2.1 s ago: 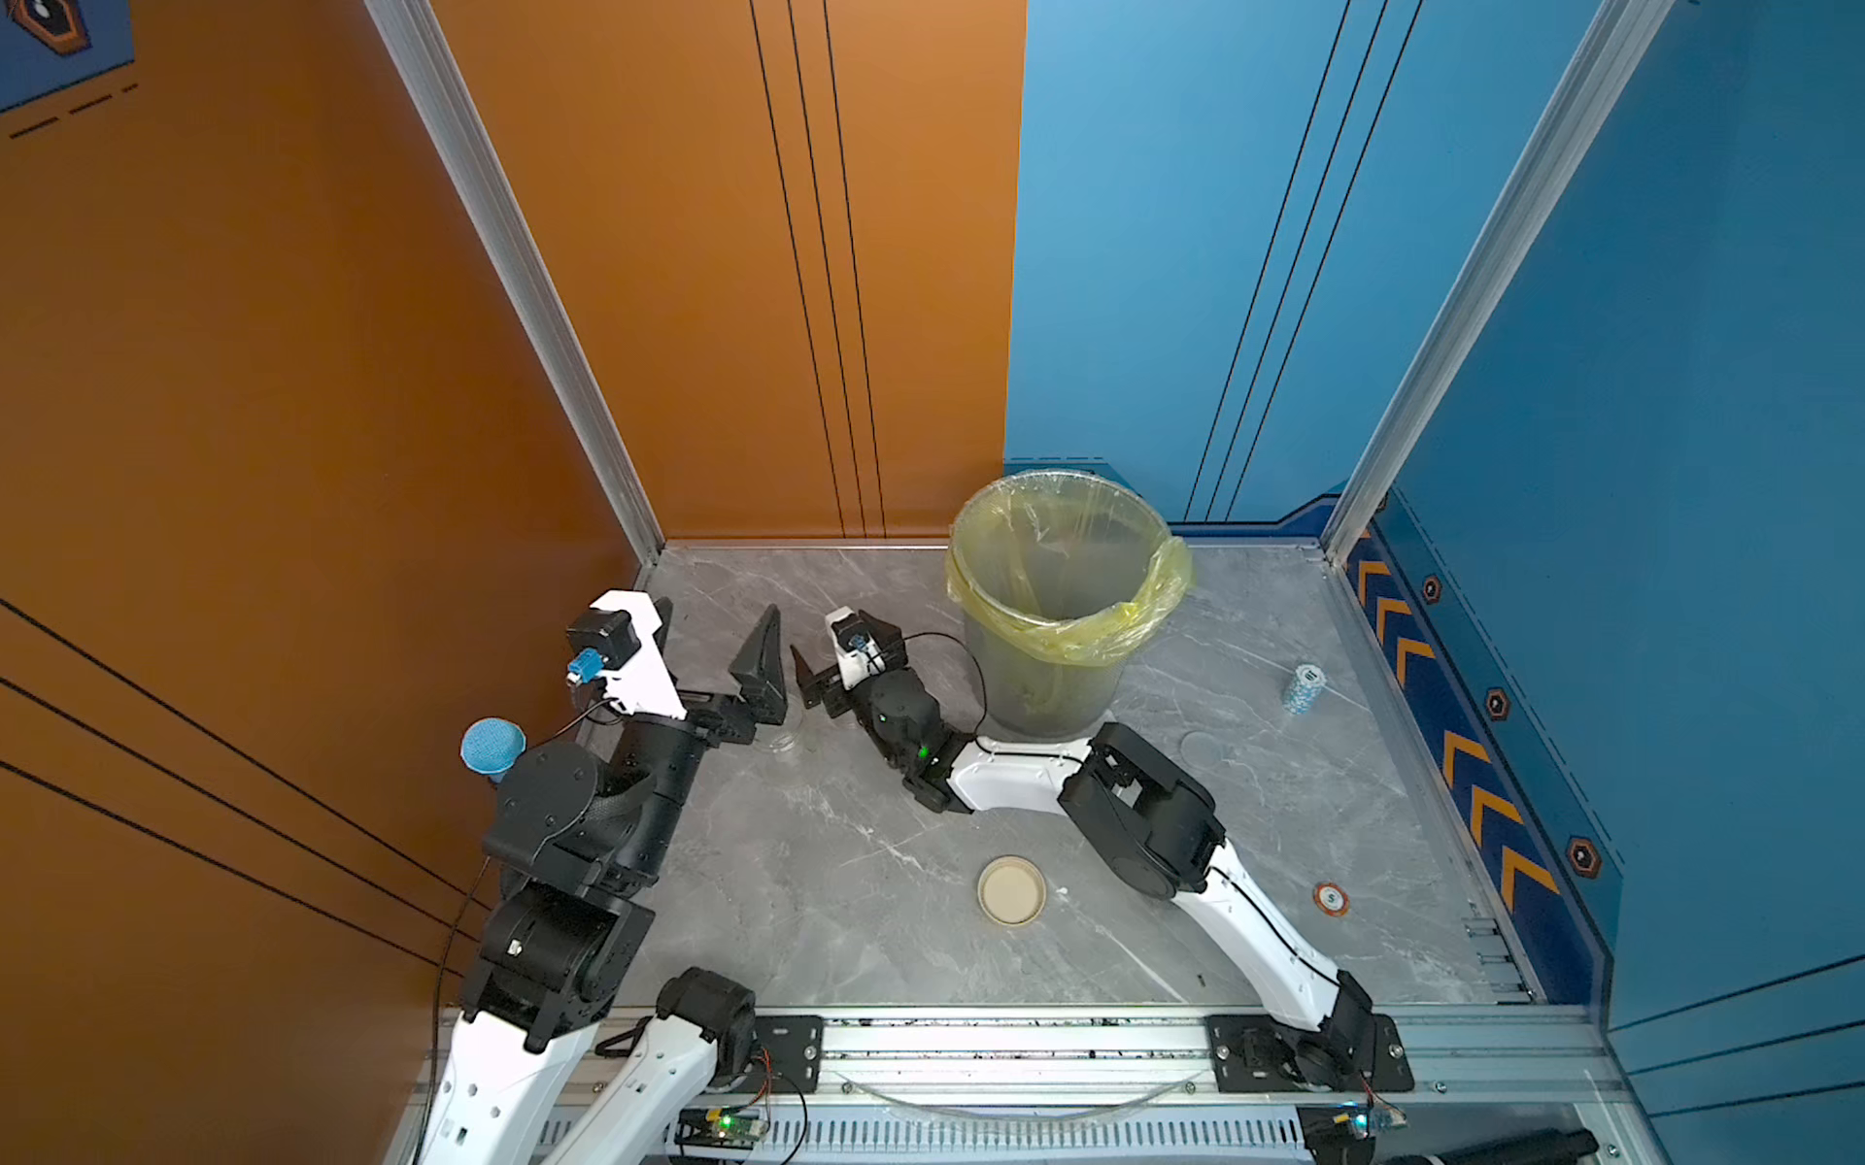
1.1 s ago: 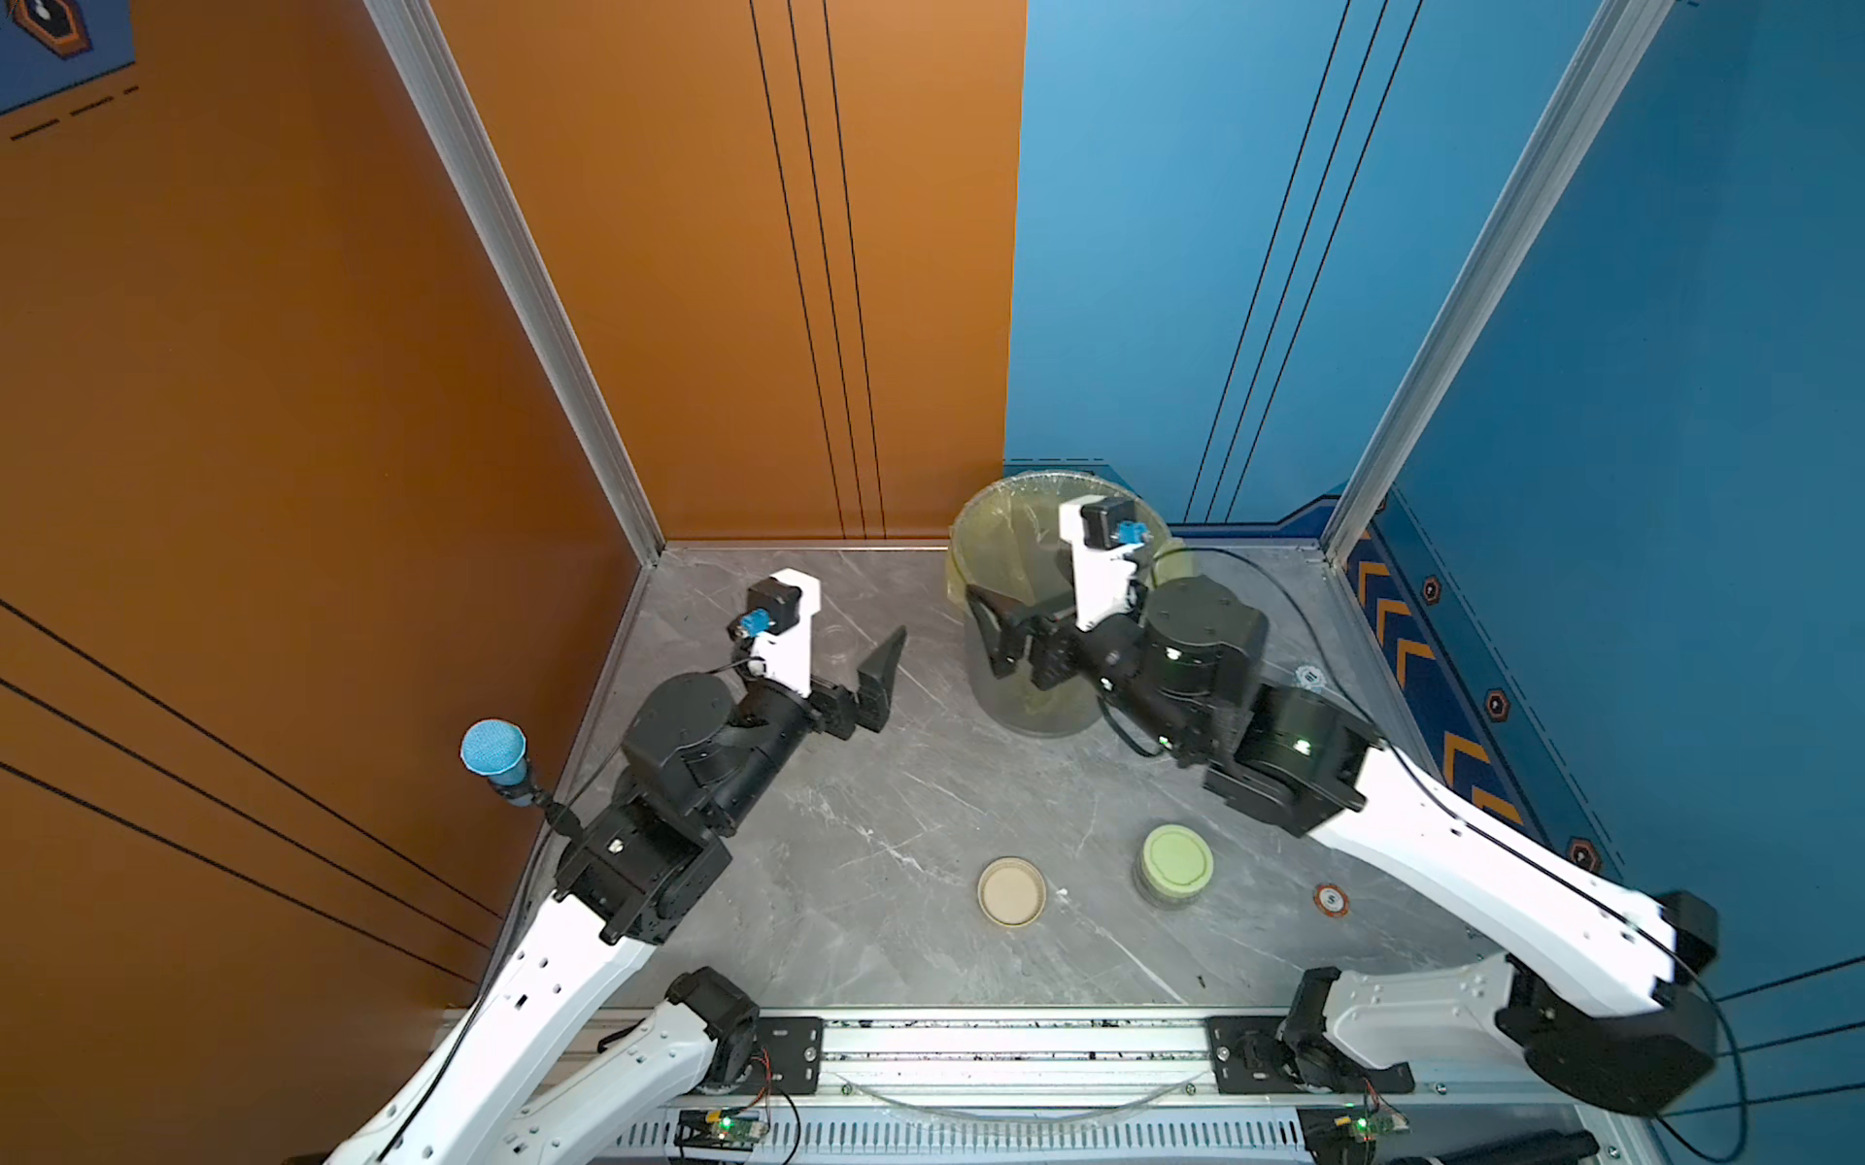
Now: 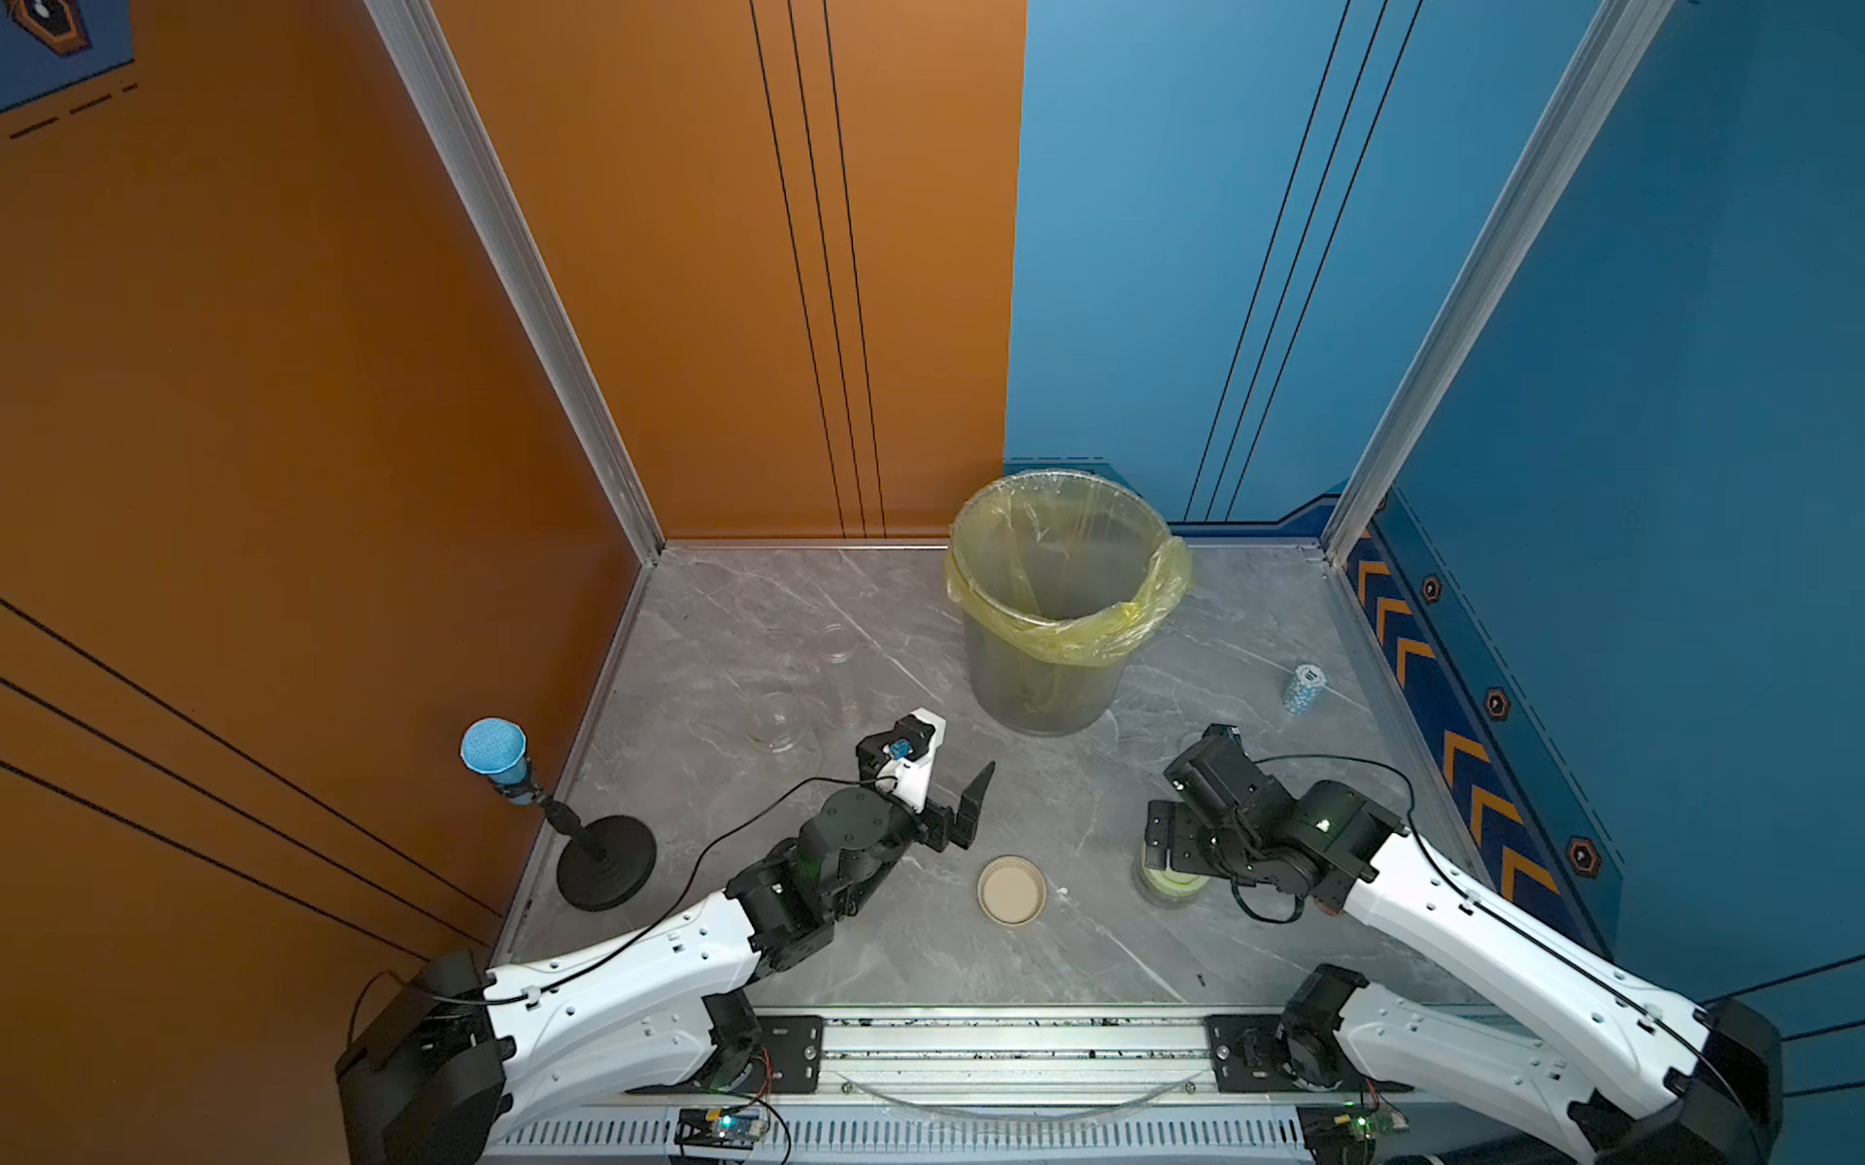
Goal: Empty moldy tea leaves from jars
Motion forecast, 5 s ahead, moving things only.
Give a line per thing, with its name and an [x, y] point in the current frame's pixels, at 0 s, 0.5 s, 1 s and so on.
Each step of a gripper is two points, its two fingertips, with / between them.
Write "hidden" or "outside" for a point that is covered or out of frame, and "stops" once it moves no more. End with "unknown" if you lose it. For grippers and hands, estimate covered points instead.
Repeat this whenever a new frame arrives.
clear glass jar: [1171, 868] [1172, 872] [1175, 883] [1177, 885] [1177, 884] [1175, 880] [1151, 807] [1116, 725] [1046, 620] [1024, 598] [1012, 590]
light green jar lid: [1174, 859] [1176, 866] [1180, 877] [1180, 880] [1180, 880] hidden hidden [1131, 719] [1067, 612] [1049, 588] [1037, 577]
robot's left gripper: [919, 727]/[991, 766] [912, 734]/[985, 769] [916, 737]/[988, 772] [921, 736]/[993, 772] [919, 731]/[991, 768] [923, 735]/[994, 774] [953, 703]/[1020, 759] [962, 676]/[1005, 767] [998, 588]/[1028, 674] [1007, 561]/[1033, 646] [1016, 565]/[1040, 645]
robot's right gripper: [1149, 836]/[1228, 846] [1129, 845]/[1210, 853] [1136, 835]/[1218, 845] [1150, 855]/[1233, 866] [1140, 884]/[1217, 887] [1140, 888]/[1208, 889] [1112, 814]/[1176, 815] [1096, 739]/[1155, 731] [1034, 632]/[1085, 629] [1016, 604]/[1062, 605] [1007, 599]/[1050, 599]

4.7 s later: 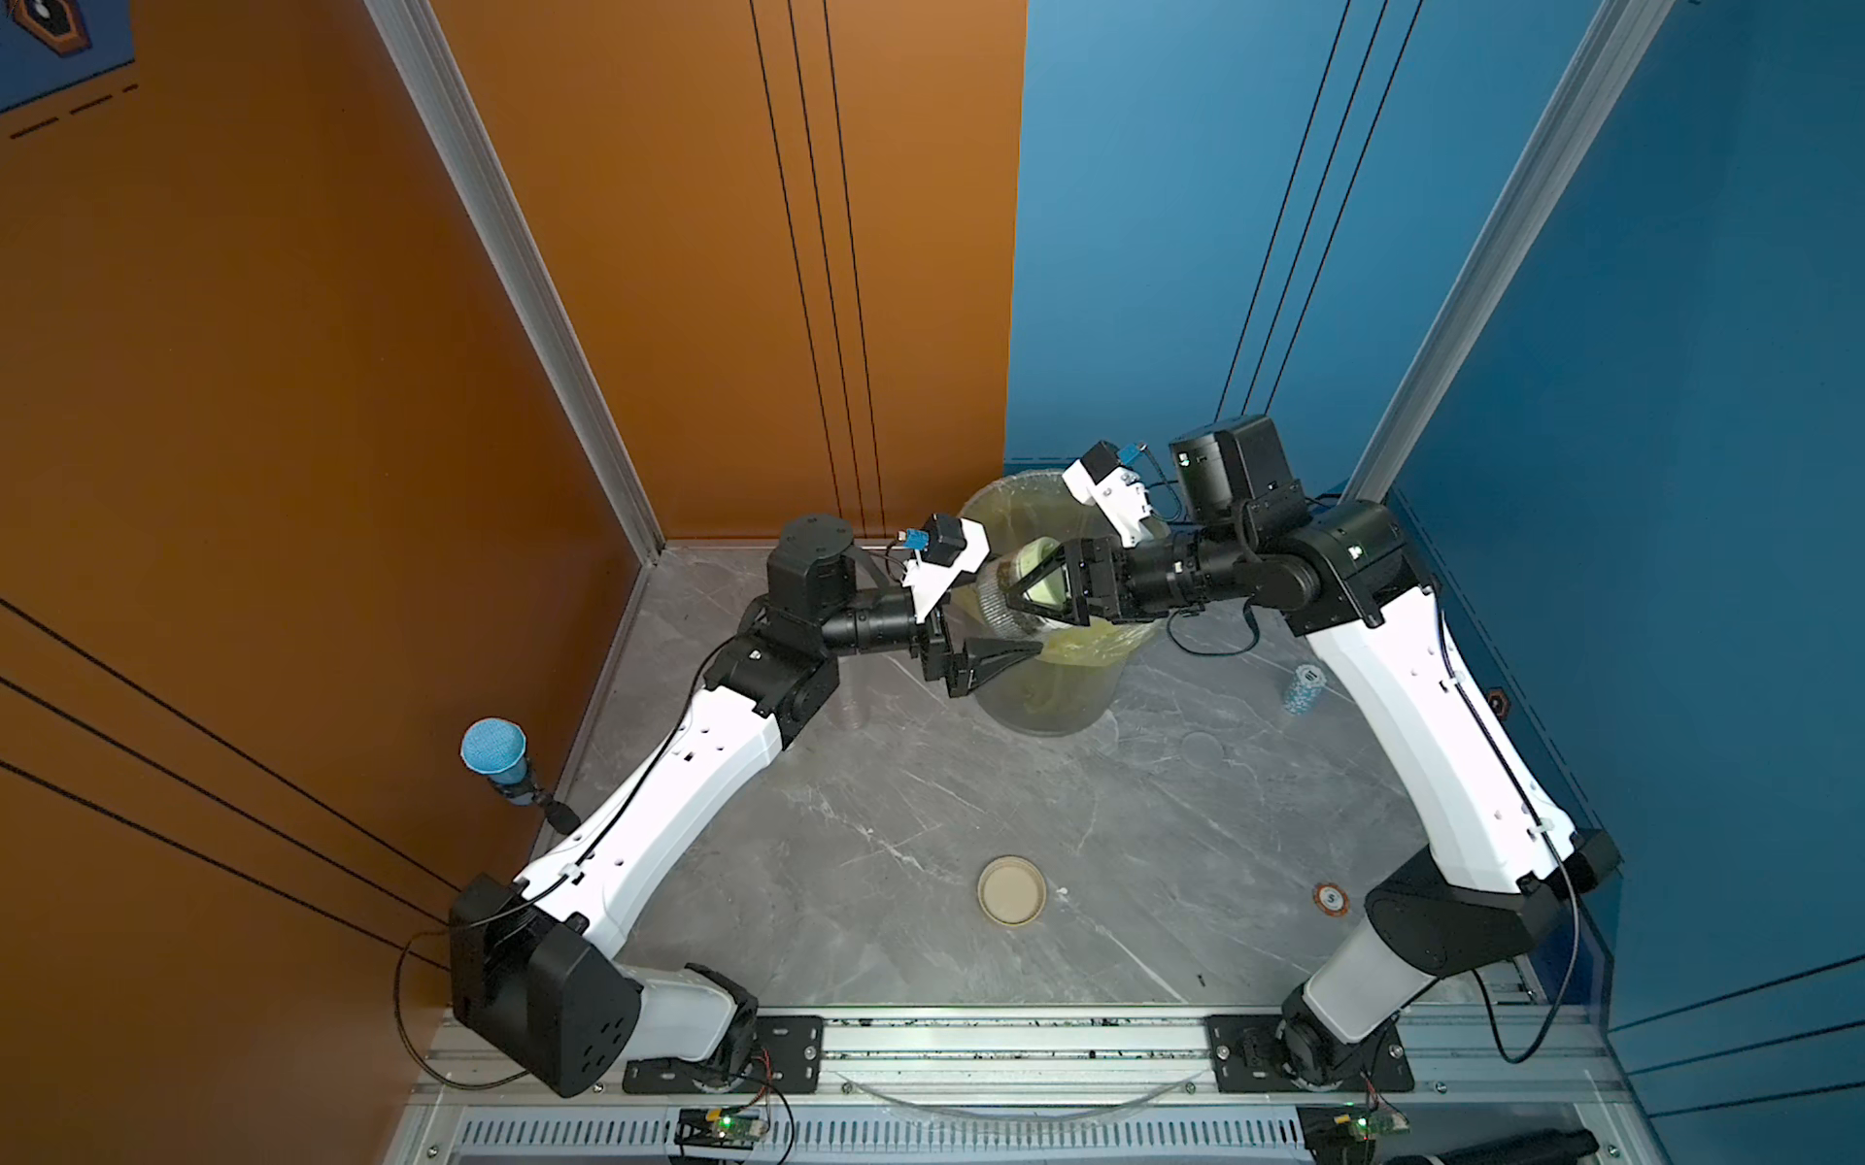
clear glass jar: [1014, 588] [1009, 591] [1005, 593] [986, 586] [962, 574] [957, 568] [960, 568] [963, 569] [965, 568] [968, 560] [964, 543]
light green jar lid: [1040, 577] [1034, 578] [1028, 579] [1014, 572] [998, 559] [995, 555] [998, 556] [999, 556] [996, 555] [995, 549] [989, 530]
robot's left gripper: [1015, 567]/[1039, 647] [1016, 560]/[1041, 642] [1020, 566]/[1039, 638] [1001, 554]/[1027, 628] [959, 524]/[996, 599] [961, 523]/[995, 599] [963, 518]/[997, 594] [964, 521]/[996, 597] [968, 536]/[995, 605] [976, 534]/[998, 602] [972, 519]/[997, 586]
robot's right gripper: [1011, 599]/[1055, 600] [1003, 601]/[1046, 602] [997, 601]/[1039, 602] [1007, 551]/[1052, 558] [1036, 513]/[1069, 538] [993, 520]/[1024, 547] [979, 535]/[1009, 558] [983, 539]/[1007, 558] [979, 558]/[1004, 555] stops

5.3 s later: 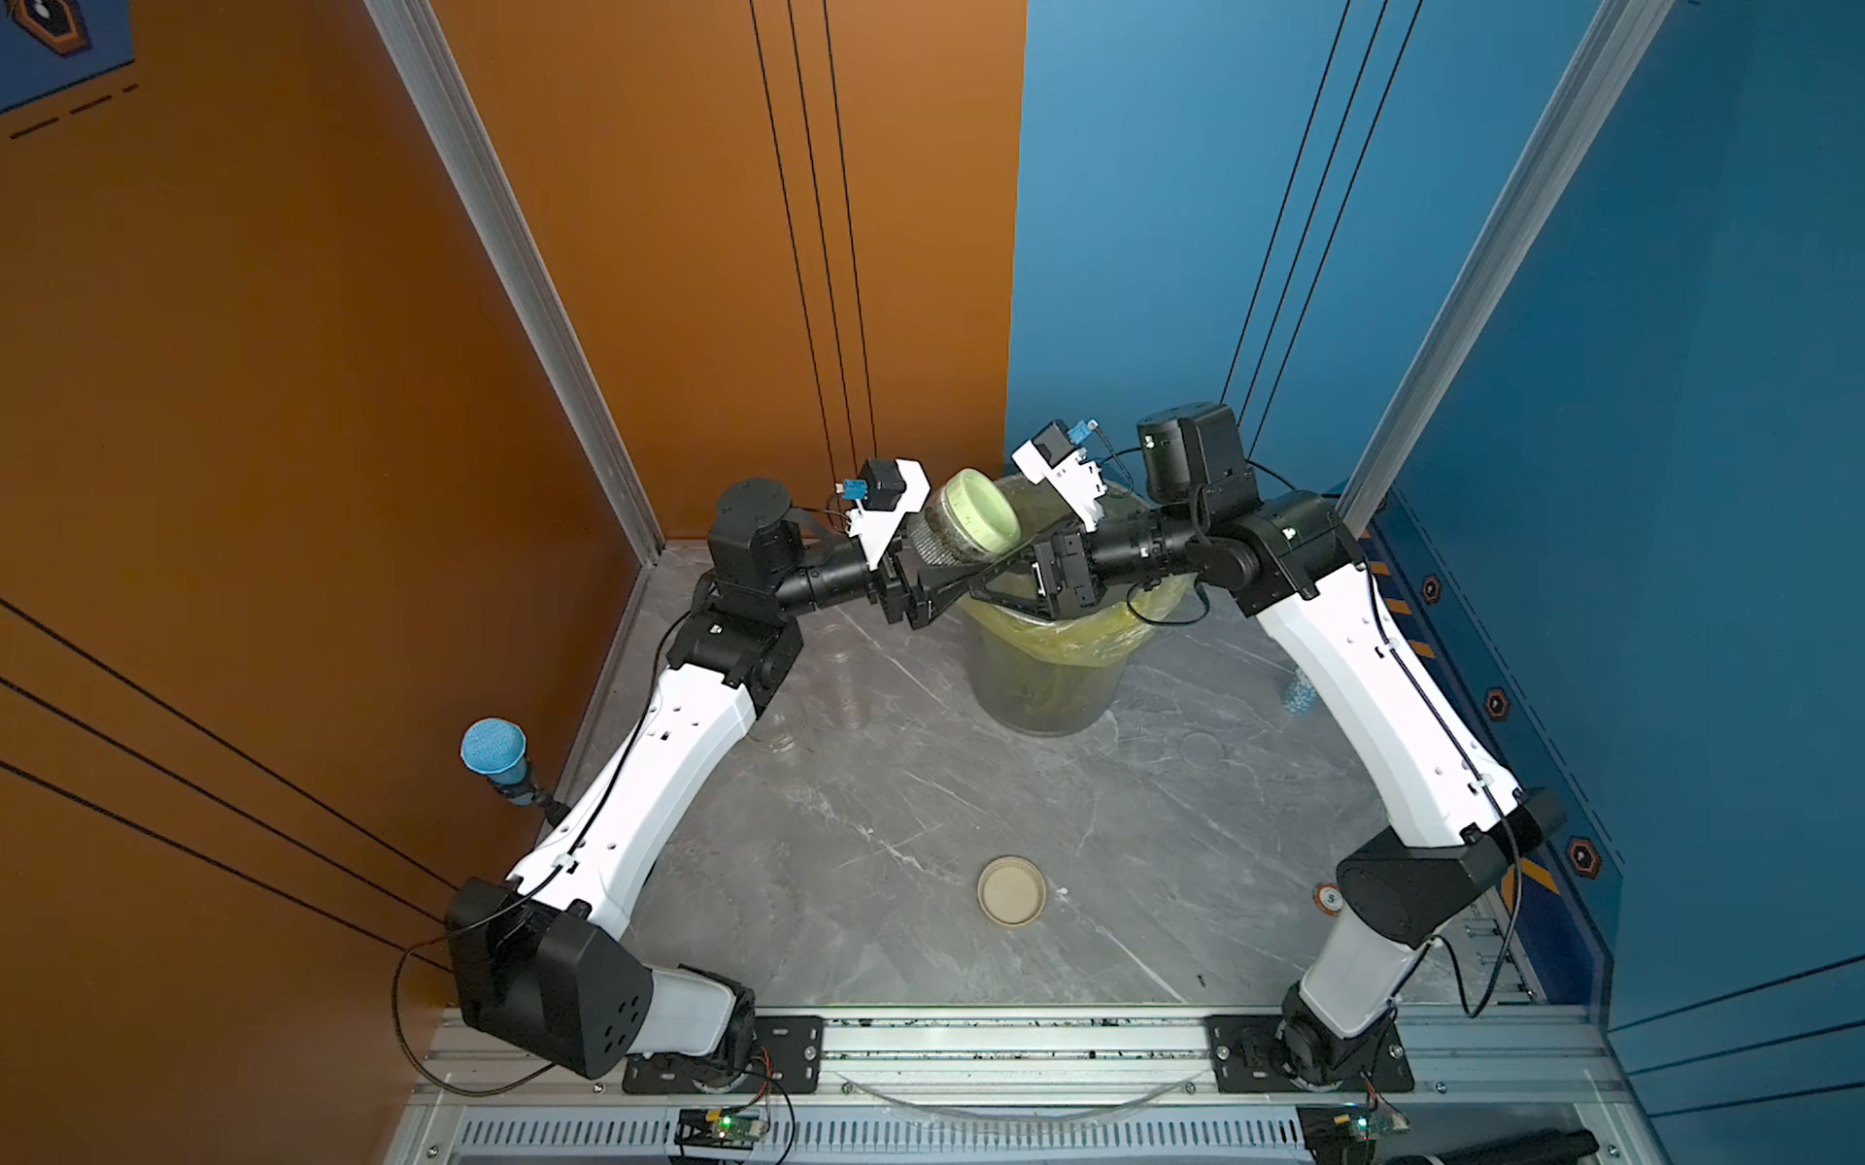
clear glass jar: [956, 527] [941, 542] [939, 549] [938, 549] [942, 551] [947, 553] [944, 553] [944, 553] [949, 559] stops
light green jar lid: [979, 513] [962, 524] [974, 536] [976, 538] [980, 541] [985, 545] stops
robot's left gripper: [959, 499]/[991, 565] [934, 507]/[975, 573] [940, 510]/[983, 581] [936, 503]/[980, 574] [943, 506]/[987, 578] [946, 510]/[988, 582] [946, 507]/[988, 580] [946, 509]/[988, 582] [944, 509]/[987, 583] [950, 528]/[985, 599] [963, 543]/[988, 612]
robot's right gripper: [973, 590]/[1004, 565] [1019, 561]/[1056, 569] [1006, 508]/[1034, 546] [978, 518]/[1012, 554] [966, 510]/[999, 545] [965, 523]/[999, 548] [961, 535]/[999, 557] [966, 529]/[1001, 549] [969, 534]/[999, 548] [969, 558]/[995, 548] [979, 581]/[997, 546]

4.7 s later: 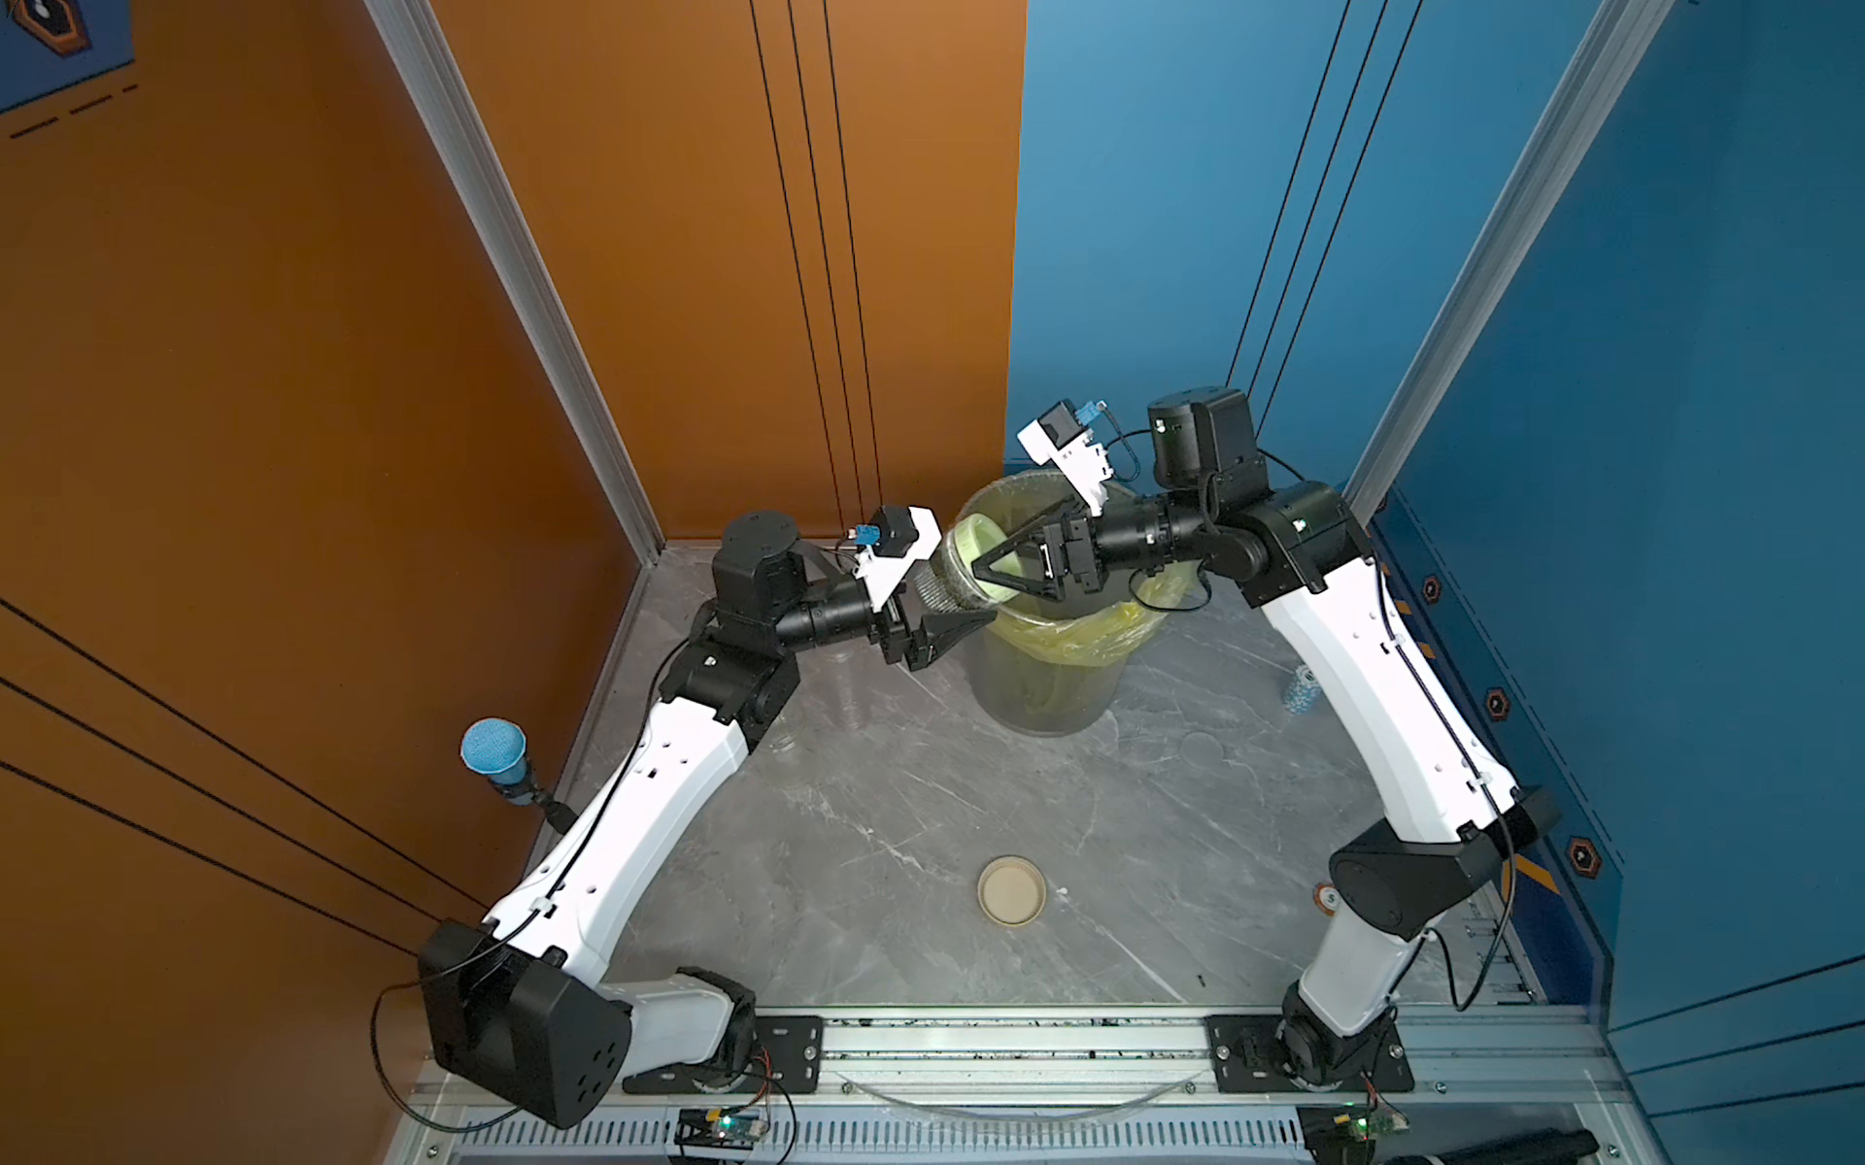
clear glass jar: [953, 571] [958, 568] [963, 561] [965, 557] [968, 553] [944, 527] [935, 524] [950, 563] stops
light green jar lid: [982, 556] [984, 556] [987, 552] [988, 548] [991, 542] [968, 513] [956, 510] [985, 551] stops
robot's left gripper: [959, 538]/[989, 608] [967, 544]/[989, 611] [972, 539]/[987, 606] [974, 539]/[987, 606] [974, 532]/[988, 600] [952, 505]/[978, 572] [931, 498]/[970, 563] [944, 515]/[986, 594] stops
robot's right gripper: [975, 573]/[999, 550] [985, 582]/[1000, 540] [989, 581]/[1000, 530] [989, 581]/[1000, 528] [995, 574]/[1006, 521] [980, 589]/[1003, 533] [1025, 579]/[1053, 540] [1033, 513]/[1049, 541] [1001, 523]/[1016, 555] [983, 539]/[1004, 565] [979, 548]/[1003, 569]

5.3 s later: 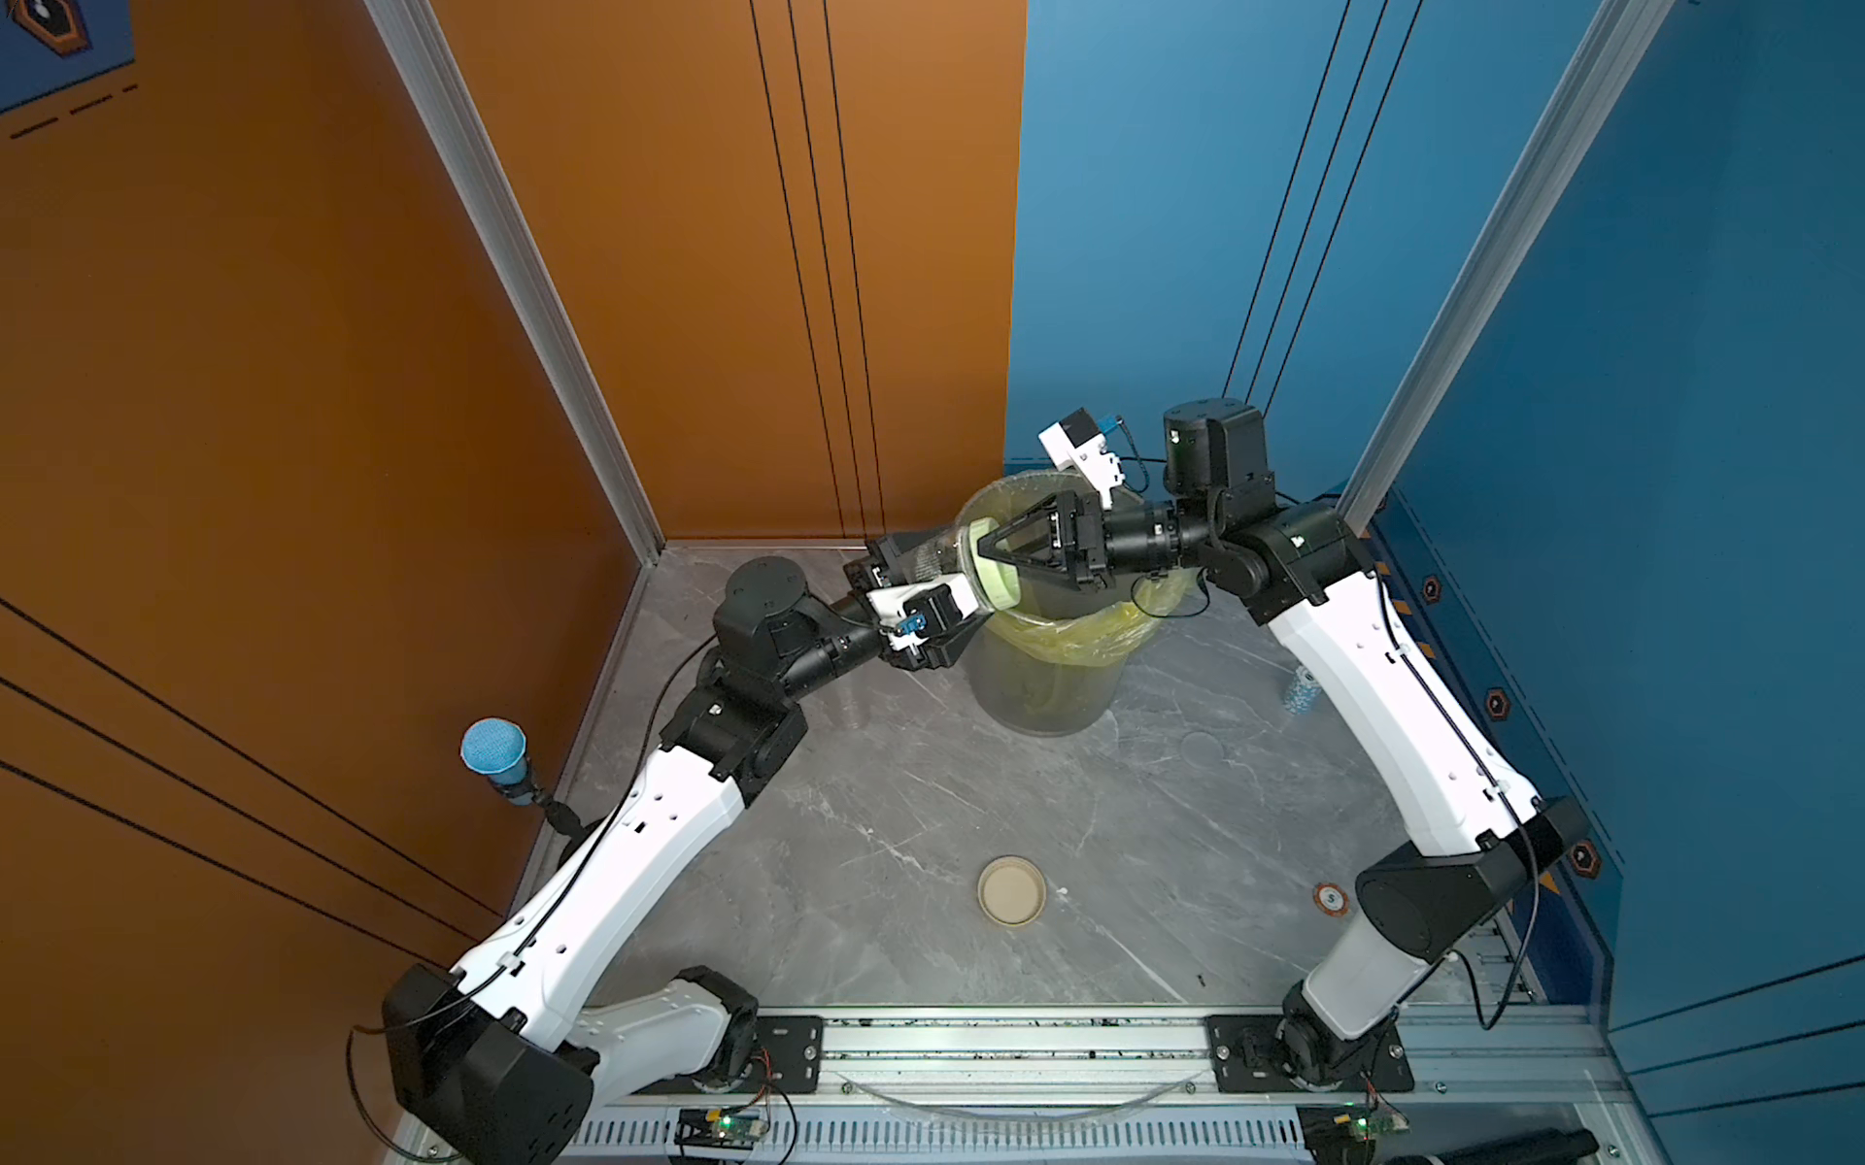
clear glass jar: [953, 571] [962, 580] [968, 580] [962, 567] [955, 550] [945, 535] [927, 527] [912, 521] [903, 527] stops
light green jar lid: [991, 565] [997, 571] [997, 568] [1000, 552] [996, 532] [1002, 513] [1023, 498] [1166, 548] [1209, 696] [1180, 769] [1165, 802]
robot's left gripper: [954, 527]/[989, 605] [961, 535]/[996, 614] [965, 547]/[995, 620] [968, 530]/[994, 603] [956, 521]/[989, 585] [942, 502]/[984, 564] [925, 490]/[970, 550] [907, 490]/[953, 548] [897, 495]/[945, 555] stops
robot's right gripper: [981, 550]/[1002, 565] [985, 567]/[1007, 565] [991, 584]/[1006, 549] [1005, 574]/[1019, 521] [989, 548]/[1006, 506] [987, 521]/[1005, 495] [1016, 501]/[1032, 485] [1148, 543]/[1185, 541] [1189, 684]/[1238, 696] [1163, 766]/[1216, 780] [1137, 792]/[1191, 798]

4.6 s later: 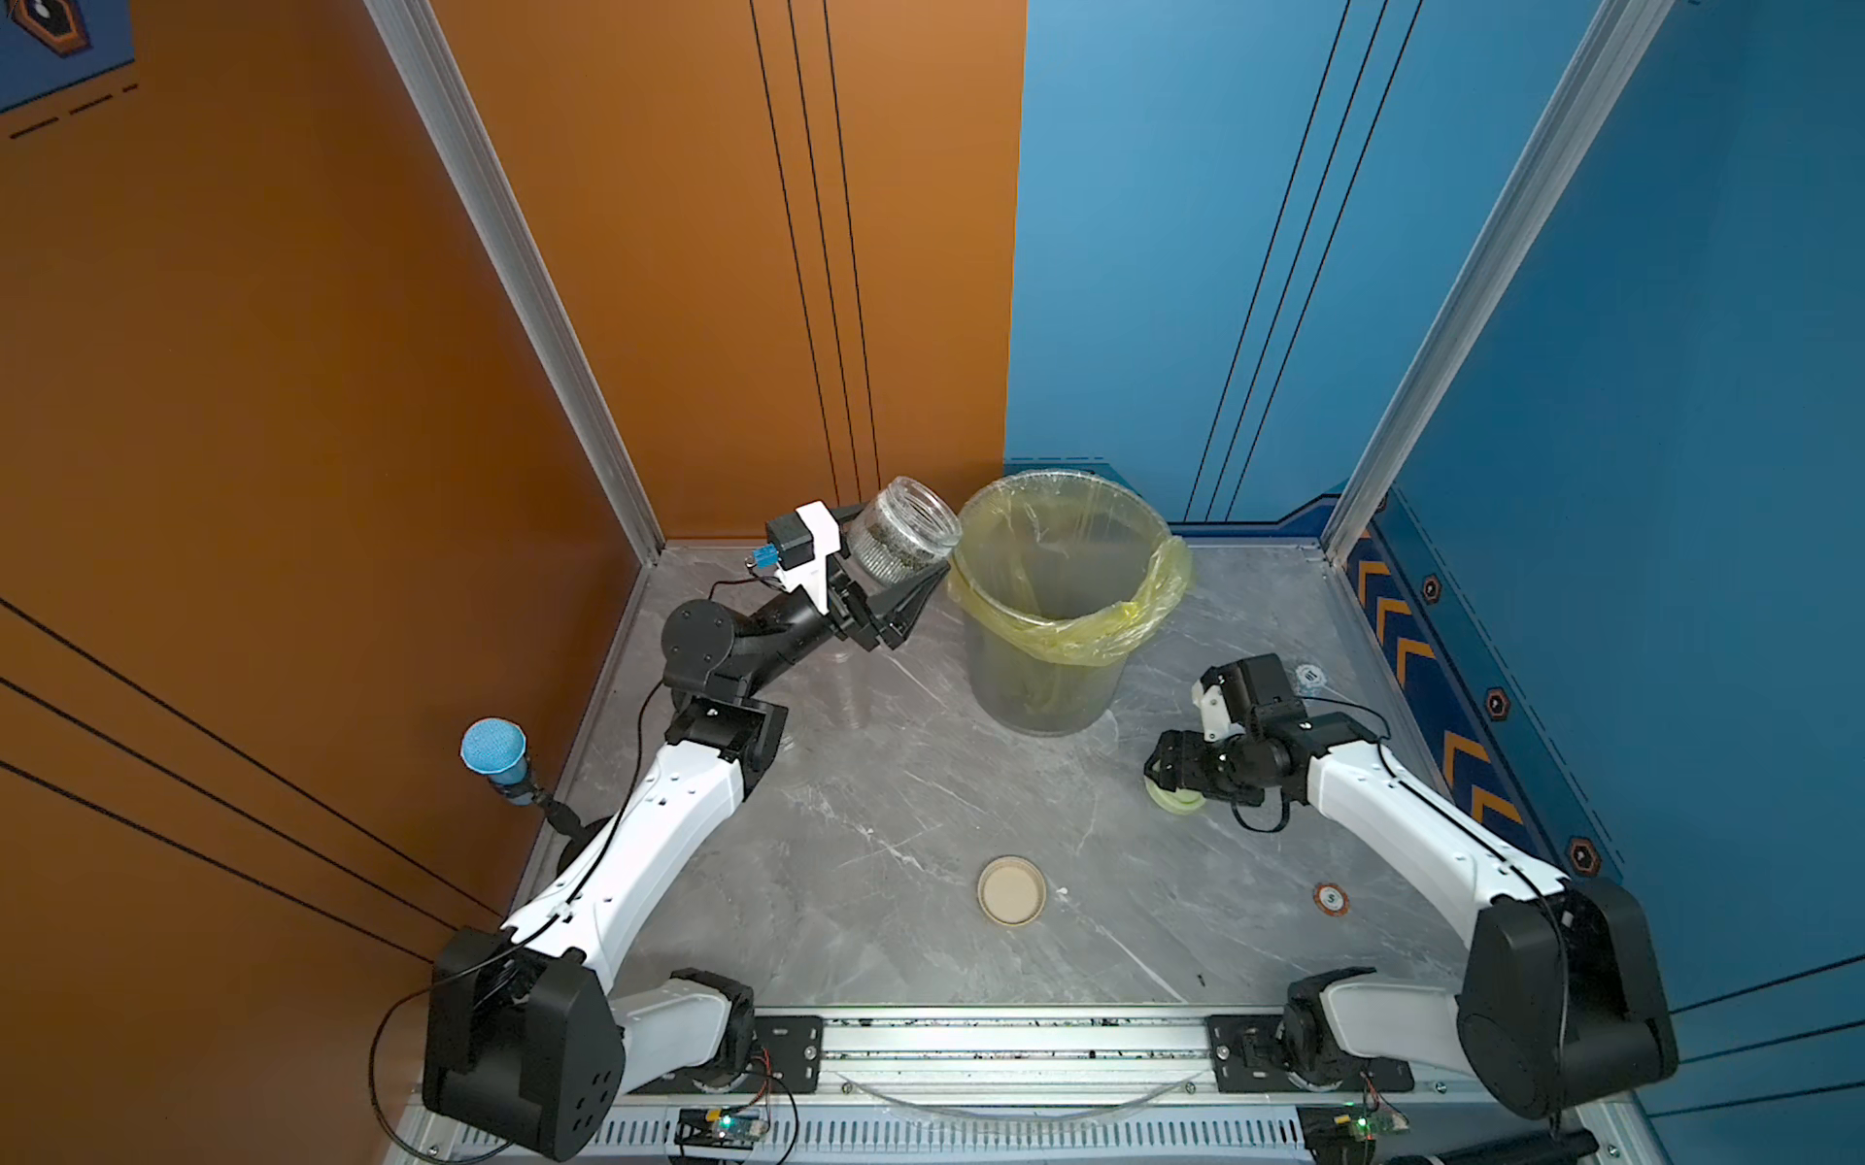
clear glass jar: [900, 533] [909, 542] [929, 527] [973, 503] [1029, 518] [1029, 548] [1029, 552] [1026, 534] [1002, 480] stops
robot's left gripper: [895, 500]/[942, 561] [907, 512]/[952, 570] [915, 498]/[961, 557] [961, 483]/[1005, 539] [1019, 500]/[1065, 545] [1000, 544]/[1049, 583] [999, 544]/[1050, 585] [996, 534]/[1047, 572] [977, 471]/[1031, 513] [983, 458]/[1037, 504] [985, 424]/[1043, 475]
robot's right gripper: [1150, 770]/[1204, 781] [1135, 797]/[1190, 802] [1126, 790]/[1197, 794] [1154, 728]/[1228, 735] [1154, 739]/[1224, 747] [1144, 744]/[1211, 750] [1147, 742]/[1214, 747] [1149, 728]/[1218, 719] [1123, 538]/[1187, 540] [1062, 480]/[1096, 511] [1027, 445]/[1045, 484]

